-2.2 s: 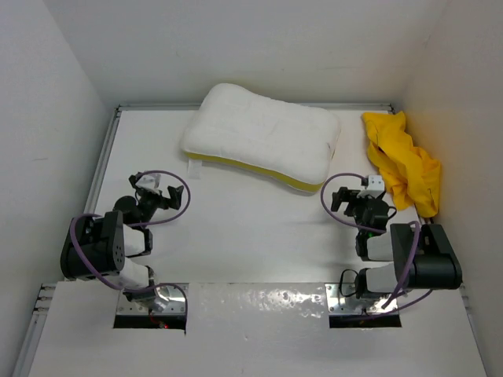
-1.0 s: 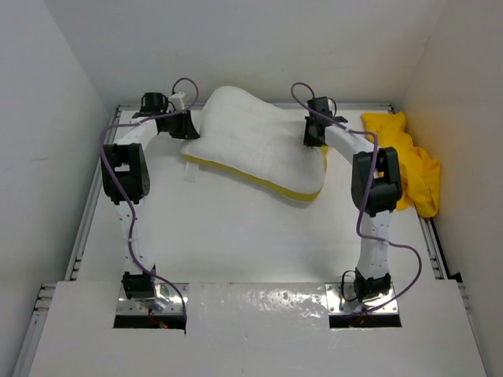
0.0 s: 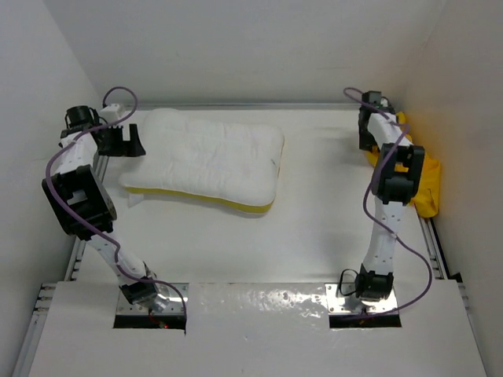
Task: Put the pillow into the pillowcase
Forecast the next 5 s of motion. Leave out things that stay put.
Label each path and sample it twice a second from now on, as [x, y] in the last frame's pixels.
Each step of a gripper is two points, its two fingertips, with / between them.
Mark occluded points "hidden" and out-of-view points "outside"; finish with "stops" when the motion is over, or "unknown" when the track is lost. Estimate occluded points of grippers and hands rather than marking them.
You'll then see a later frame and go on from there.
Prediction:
white pillow with yellow trim: [204, 160] [204, 160] [204, 160] [204, 160] [206, 159] [208, 157] [210, 155] [210, 154] [211, 154] [185, 169] [171, 180]
yellow pillowcase: [403, 163] [335, 148] [288, 151] [284, 167] [286, 167] [296, 163] [313, 166] [316, 176] [314, 179] [319, 174] [317, 168]
robot's left gripper: [121, 151]/[145, 152] [98, 101]/[126, 105] [188, 97]/[204, 112] [226, 138]/[233, 151] [238, 162]/[242, 170] [261, 115]/[261, 116] [301, 155]/[293, 175] [241, 133]/[248, 157] [235, 151]/[239, 162] [195, 170]/[197, 174] [199, 170]/[200, 172]
robot's right gripper: [374, 150]/[396, 148] [317, 111]/[318, 110] [326, 108]/[353, 111] [331, 143]/[355, 143] [268, 157]/[270, 156] [357, 160]/[358, 160] [341, 124]/[372, 121] [325, 147]/[337, 143] [315, 194]/[335, 190] [353, 173]/[354, 173] [345, 60]/[346, 60]

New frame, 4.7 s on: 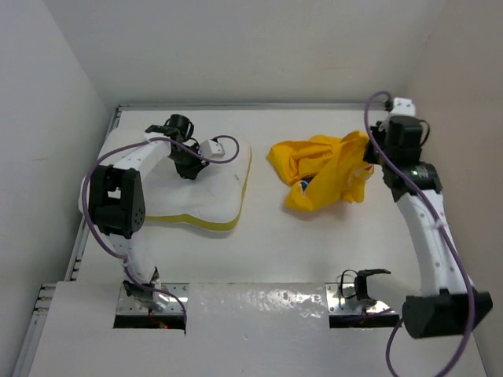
white pillow with yellow trim: [170, 179] [171, 181] [171, 181] [171, 181] [188, 176] [205, 169] [226, 171] [235, 180] [240, 174] [245, 159] [244, 180]
yellow pillowcase: [323, 170] [314, 168] [323, 173] [321, 172] [323, 175] [326, 179] [328, 180] [330, 176] stops
robot's left gripper: [195, 175]/[196, 178] [199, 168]/[200, 170] [198, 145]/[204, 157] [203, 132]/[210, 153] [210, 154]/[211, 155] [224, 130]/[225, 131] [258, 130]/[258, 131] [274, 159]/[274, 160] [273, 146]/[274, 147] [278, 126]/[278, 127] [284, 154]/[285, 155]
robot's right gripper: [369, 146]/[370, 146] [271, 53]/[297, 55] [304, 135]/[314, 134] [323, 132]/[340, 134] [324, 144]/[330, 145] [328, 147]/[328, 146] [325, 145]/[326, 145] [322, 152]/[327, 151] [330, 152]/[330, 152] [331, 149]/[331, 148] [316, 129]/[316, 128]

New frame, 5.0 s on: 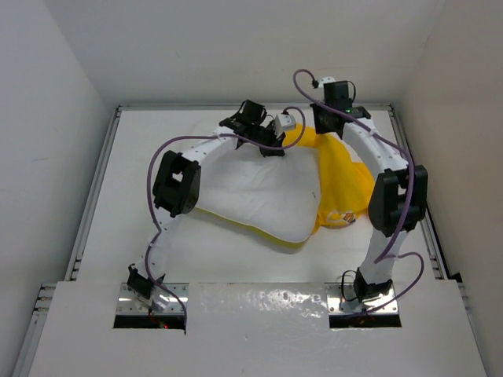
white pillow with yellow trim: [244, 180] [239, 170] [238, 167] [238, 167] [238, 167] [242, 154] [244, 141] [244, 145] [245, 145] [246, 150] [251, 160]
yellow pillowcase: [332, 175] [327, 167] [325, 163] [327, 161] [329, 160] [334, 160] [333, 180] [335, 182] [336, 182] [338, 175] [343, 168]
robot's left gripper: [284, 153]/[285, 155] [273, 136]/[274, 137] [265, 104]/[279, 116] [264, 149]/[257, 171] [272, 200]/[260, 224] [275, 185]/[275, 187] [279, 172]/[279, 174] [280, 176]/[280, 178] [280, 177]/[280, 179] [283, 173]/[283, 175] [285, 200]/[285, 202]
robot's right gripper: [319, 127]/[319, 127] [300, 168]/[303, 167] [322, 151]/[323, 151] [320, 182]/[334, 187] [318, 194]/[334, 204] [323, 203]/[324, 204] [320, 214]/[337, 216] [312, 197]/[320, 198] [323, 205]/[323, 206] [327, 183]/[328, 183] [323, 189]/[323, 189]

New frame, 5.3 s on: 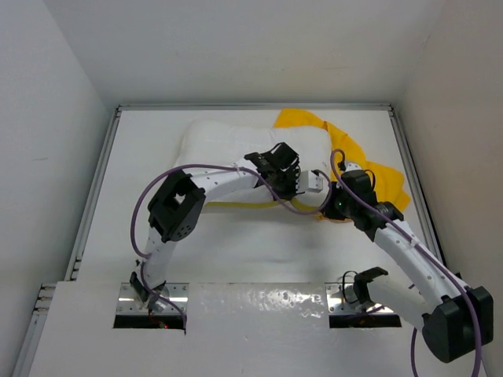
white pillow with yellow trim: [254, 166] [254, 168] [254, 168] [242, 176] [222, 198] [211, 213] [211, 212] [212, 206] [214, 201] [217, 196] [221, 191]
yellow pillowcase: [345, 165] [346, 169] [347, 170] [332, 174] [316, 191] [312, 205] [312, 205] [315, 200] [318, 197] [322, 199] [329, 199]
robot's left gripper: [291, 196]/[291, 198] [294, 159]/[296, 183] [249, 113]/[265, 127] [211, 120]/[230, 132] [227, 128]/[235, 149] [245, 173]/[245, 191] [247, 182]/[247, 183] [246, 171]/[246, 173] [245, 166]/[245, 167] [252, 164]/[252, 165] [257, 157]/[258, 159]
robot's right gripper: [320, 208]/[321, 208] [348, 153]/[349, 153] [322, 136]/[347, 143] [310, 143]/[317, 145] [272, 173]/[276, 173] [284, 156]/[290, 157] [283, 161]/[290, 162] [288, 151]/[288, 151] [284, 156]/[284, 156] [276, 159]/[299, 154] [300, 158]/[311, 158]

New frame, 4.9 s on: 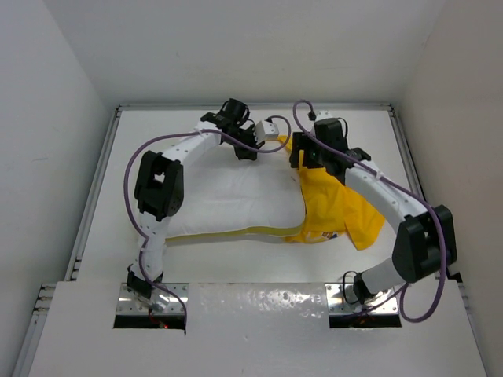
white pillow with yellow trim: [221, 192] [221, 191] [226, 187] [231, 184] [233, 180] [233, 179] [232, 177] [230, 174] [228, 169] [229, 170] [232, 172]
yellow pillowcase: [329, 199] [329, 199] [330, 197] [333, 197] [333, 195] [333, 193] [334, 190] [333, 188] [333, 186] [333, 188] [334, 192]
robot's left gripper: [257, 158]/[257, 159] [257, 157]/[258, 159] [261, 152]/[262, 153] [266, 150]/[266, 151] [267, 122]/[277, 145] [289, 153]/[288, 167] [282, 202]/[276, 227] [280, 205]/[280, 207] [276, 197]/[276, 199] [279, 196]/[279, 197] [284, 202]/[278, 223]
robot's right gripper: [292, 158]/[313, 157] [295, 163]/[308, 164] [295, 145]/[295, 145] [290, 160]/[291, 160] [284, 166]/[309, 160] [324, 196]/[330, 198] [320, 200]/[325, 201] [308, 205]/[316, 207] [308, 202]/[309, 202] [298, 211]/[298, 211] [292, 211]/[313, 211]

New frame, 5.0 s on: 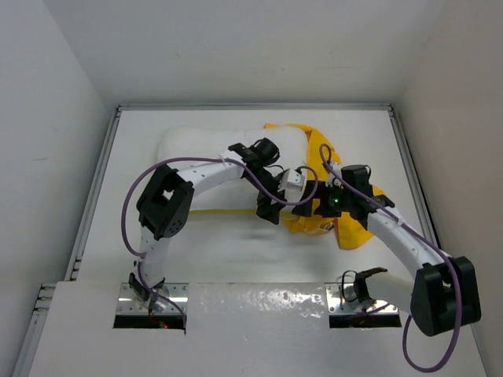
white pillow with yellow trim: [232, 172] [232, 172] [232, 172] [231, 173] [230, 176] [232, 183] [233, 184] [233, 184] [233, 184] [233, 176] [237, 173]
yellow pillowcase: [334, 192] [334, 192] [334, 192] [334, 193] [333, 195] [335, 208] [336, 212] [337, 213] [334, 211] [334, 209] [336, 206]
robot's left gripper: [284, 202]/[278, 223] [284, 134]/[286, 143] [273, 129]/[288, 142] [279, 137]/[286, 146] [285, 148]/[286, 149] [293, 155]/[293, 157] [294, 154]/[300, 160] [276, 114]/[285, 129] [259, 207]/[247, 232] [257, 202]/[253, 222] [266, 208]/[266, 210]
robot's right gripper: [292, 211]/[313, 211] [316, 145]/[320, 145] [314, 128]/[326, 132] [310, 140]/[318, 143] [304, 141]/[304, 141] [303, 144]/[304, 145] [287, 156]/[289, 157] [292, 150]/[310, 152] [309, 210]/[326, 213] [306, 229]/[319, 232] [303, 209]/[304, 209]

